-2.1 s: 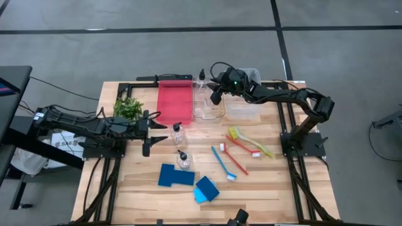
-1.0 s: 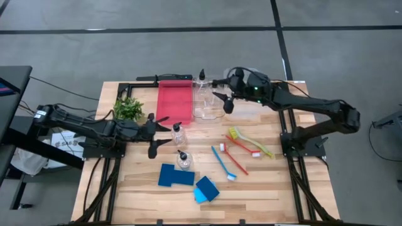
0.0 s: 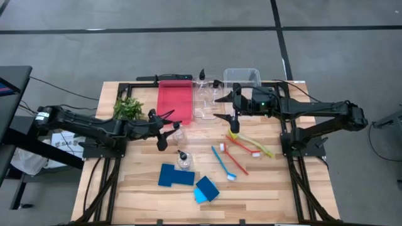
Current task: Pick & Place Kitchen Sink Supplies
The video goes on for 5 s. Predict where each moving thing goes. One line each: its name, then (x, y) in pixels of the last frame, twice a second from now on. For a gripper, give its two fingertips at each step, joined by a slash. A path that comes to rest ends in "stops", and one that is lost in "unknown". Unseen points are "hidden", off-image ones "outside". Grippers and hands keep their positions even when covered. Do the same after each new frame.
clear soap dispenser bottle: (178, 135) (178, 135) (179, 132) (180, 125) (185, 106) (197, 94) (200, 94) (201, 96) (207, 105) stops
robot's left gripper: (174, 122)/(176, 130) (179, 121)/(182, 129) (179, 122)/(180, 127) (175, 118)/(176, 123) (176, 97)/(178, 103) (190, 83)/(193, 88) (192, 84)/(195, 89) (193, 85)/(197, 91) stops

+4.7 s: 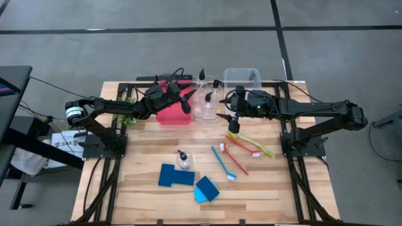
robot's left gripper: (193, 85)/(196, 90) (191, 97)/(193, 104) (176, 121)/(176, 128) (177, 139)/(176, 146) (175, 145)/(173, 152) (171, 145)/(169, 152) stops
robot's right gripper: (216, 114)/(219, 102) (215, 127)/(216, 116) (217, 141)/(217, 129) (217, 143)/(217, 131) (204, 150)/(203, 138) (192, 161)/(190, 149) (188, 160)/(187, 149) (188, 160)/(187, 148) stops

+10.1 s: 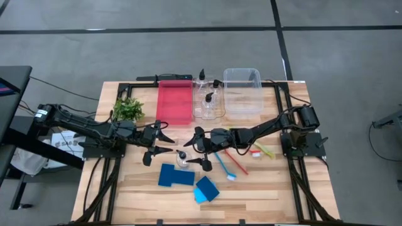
clear soap dispenser bottle: (183, 160) (183, 160) (183, 160) (184, 159) (185, 154) (183, 145) (175, 134) (172, 135) (171, 136) (172, 139) (171, 140)
robot's right gripper: (185, 161)/(183, 147) (182, 164)/(180, 150) (176, 163)/(174, 148) (177, 160)/(175, 152) (180, 157)/(179, 150) (189, 144)/(188, 142) (194, 148)/(193, 144) (192, 151)/(191, 144) (186, 150)/(185, 138) (178, 143)/(178, 131) (181, 145)/(180, 133)

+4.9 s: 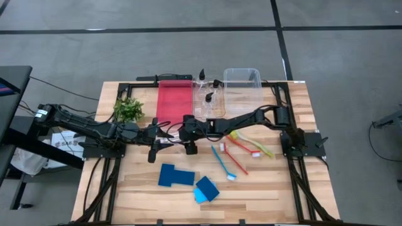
clear soap dispenser bottle: (171, 140) (173, 141) (176, 141) (177, 142) (179, 143) (179, 143) (179, 143) (181, 145) (192, 144) (198, 142) (203, 139)
robot's left gripper: (174, 138)/(174, 145) (174, 138)/(174, 145) (174, 138)/(174, 145) (174, 138)/(174, 145) (174, 138)/(174, 145) (174, 138)/(174, 144) (174, 138)/(174, 144) (174, 138)/(174, 144) (174, 138)/(174, 144) (173, 130)/(174, 136) (169, 118)/(172, 124)
robot's right gripper: (180, 144)/(179, 133) (186, 147)/(185, 136) (194, 152)/(192, 141) (195, 153)/(193, 142) (195, 154)/(193, 142) (195, 154)/(193, 142) (195, 154)/(193, 142) (196, 153)/(194, 141) (204, 150)/(201, 137) (214, 149)/(210, 137) (216, 145)/(212, 132)

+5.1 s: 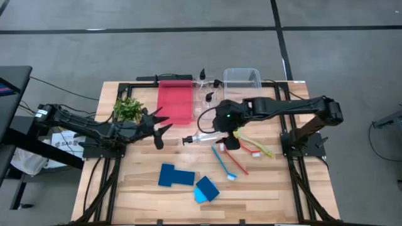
clear soap dispenser bottle: (203, 137) (201, 129) (200, 128) (199, 127) (199, 126) (199, 126) (199, 127) (194, 129) stops
robot's left gripper: (169, 118)/(172, 124) (173, 122)/(174, 129) (170, 111)/(172, 119) (177, 121)/(177, 129) (176, 130)/(176, 141) (175, 126)/(175, 136) (180, 125)/(180, 135) (180, 126)/(180, 136) (181, 125)/(181, 133) stops
robot's right gripper: (216, 144)/(212, 130) (211, 138)/(208, 122) (208, 136)/(205, 120) (209, 136)/(205, 120) (209, 136)/(205, 120) (209, 136)/(205, 120) (208, 135)/(204, 119) (203, 137)/(199, 122) stops

